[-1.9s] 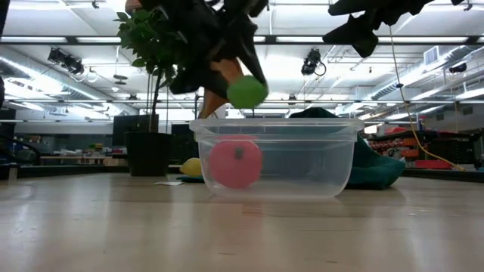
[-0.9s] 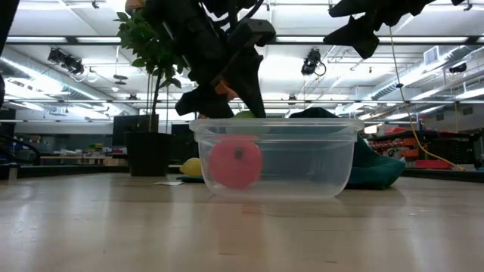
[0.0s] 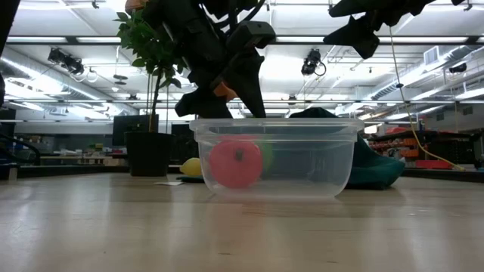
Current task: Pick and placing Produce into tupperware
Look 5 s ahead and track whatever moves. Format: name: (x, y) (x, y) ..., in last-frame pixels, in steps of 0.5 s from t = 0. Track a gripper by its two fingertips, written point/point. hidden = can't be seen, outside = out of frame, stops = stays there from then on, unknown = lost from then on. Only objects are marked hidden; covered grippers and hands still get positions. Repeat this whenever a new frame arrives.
green lime: (253, 157) (250, 167) stops
robot's left gripper: (239, 138)/(262, 121) (239, 135)/(262, 117) (223, 94)/(245, 78) (156, 68)/(176, 56) (135, 80)/(152, 79) (158, 66)/(172, 65) (188, 67)/(202, 62) (219, 72)/(233, 67) (222, 74)/(237, 69) stops
robot's right gripper: (329, 19)/(324, 40) (330, 17)/(325, 39) (356, 17)/(352, 37) (363, 35)/(360, 53) (338, 72)/(343, 82) (330, 89)/(338, 97) (322, 104)/(330, 111) (320, 117)/(326, 124) (308, 120)/(315, 127) (294, 130)/(305, 136) (299, 150)/(311, 154)

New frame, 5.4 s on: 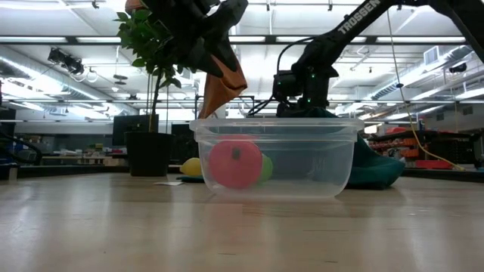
green bell pepper: hidden hidden hidden hidden hidden hidden hidden (318, 113) (337, 78) (339, 61) (310, 66)
robot's left gripper: (223, 75)/(236, 69) (223, 75)/(236, 70) (223, 75)/(236, 70) (224, 74)/(236, 69) (224, 74)/(236, 69) (224, 74)/(236, 69) (225, 74)/(236, 69) (225, 74)/(236, 69) (224, 76)/(235, 71) (207, 74)/(219, 68) (190, 62)/(200, 53)
robot's right gripper: (299, 158)/(311, 161) (297, 157)/(309, 161) (296, 159)/(308, 162) (298, 163)/(308, 166) (301, 164)/(309, 166) (301, 164)/(309, 166) (303, 157)/(310, 160) (306, 116)/(312, 122) (338, 73)/(335, 85) (343, 53)/(333, 73) (311, 56)/(303, 80)

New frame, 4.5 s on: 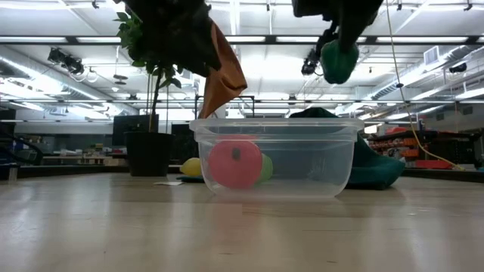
green bell pepper: (339, 61) (310, 66) (291, 105) (283, 130) (285, 148) (286, 156) (288, 161) (289, 166) stops
robot's left gripper: (207, 74)/(219, 68) (190, 62)/(200, 53) (186, 62)/(196, 52) (185, 63)/(195, 54) (186, 62)/(195, 54) (186, 62)/(195, 53) (186, 62)/(195, 54) (186, 62)/(195, 53) (187, 61)/(196, 52) (190, 61)/(200, 53) (198, 67)/(209, 60)
robot's right gripper: (343, 53)/(333, 73) (311, 56)/(303, 80) (292, 104)/(286, 115) (281, 126)/(280, 133) (277, 140)/(278, 145) (278, 153)/(279, 156) (278, 152)/(281, 157) (288, 119)/(291, 127) (295, 75)/(301, 84) (295, 76)/(305, 81) (286, 94)/(298, 98)

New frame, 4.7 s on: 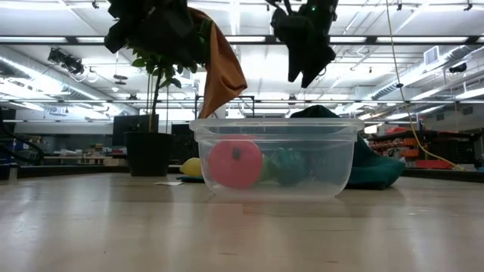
robot's left gripper: (193, 64)/(204, 56) (203, 68)/(214, 61) (213, 71)/(225, 63) (217, 76)/(229, 69) (217, 78)/(229, 71) stops
robot's right gripper: (292, 83)/(302, 87) (283, 102)/(297, 106) (284, 130)/(299, 132) (278, 133)/(291, 138) (275, 136)/(289, 144) (273, 151)/(290, 156) (272, 156)/(288, 159) (271, 156)/(287, 160) (273, 163)/(290, 167) stops

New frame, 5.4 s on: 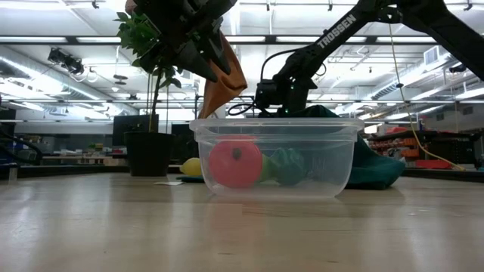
red tomato: hidden hidden hidden hidden hidden hidden hidden (359, 95) (380, 72) (339, 48) (304, 45)
robot's left gripper: (218, 80)/(230, 73) (218, 80)/(229, 73) (218, 79)/(229, 73) (218, 79)/(229, 73) (217, 80)/(229, 73) (217, 80)/(229, 73) (217, 80)/(229, 73) (218, 81)/(229, 74) (234, 68)/(245, 56) (227, 19)/outside (185, 12)/outside
robot's right gripper: (276, 165)/(287, 167) (276, 165)/(287, 167) (276, 165)/(287, 167) (275, 160)/(285, 162) (276, 140)/(284, 143) (292, 132)/(299, 136) (313, 115)/(318, 119) (365, 93)/(366, 100) (384, 67)/(377, 82) (347, 28)/(343, 58) (298, 32)/(298, 62)

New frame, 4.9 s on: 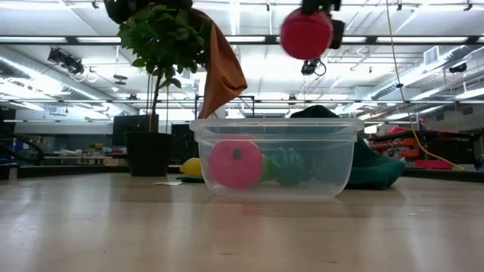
red tomato: (306, 34) (296, 91) (301, 128) (303, 135) (303, 138) (301, 139) (301, 139) (302, 147) (302, 165) (309, 165) (307, 164)
robot's left gripper: (190, 7)/outside (177, 47)/(178, 30) (183, 53)/(186, 38) (184, 54)/(187, 40) (184, 54)/(187, 40) (184, 55)/(187, 40) (184, 55)/(187, 40) (184, 54)/(187, 39) (184, 54)/(187, 40) (189, 58)/(193, 45) (209, 79)/(216, 70)
robot's right gripper: (306, 21)/(305, 54) (295, 81)/(298, 101) (297, 121)/(302, 135) (303, 127)/(307, 141) (301, 132)/(305, 145) (298, 134)/(302, 146) (299, 133)/(304, 145) (297, 134)/(305, 147) (300, 125)/(308, 140) (302, 83)/(310, 99) (286, 91)/(297, 100)

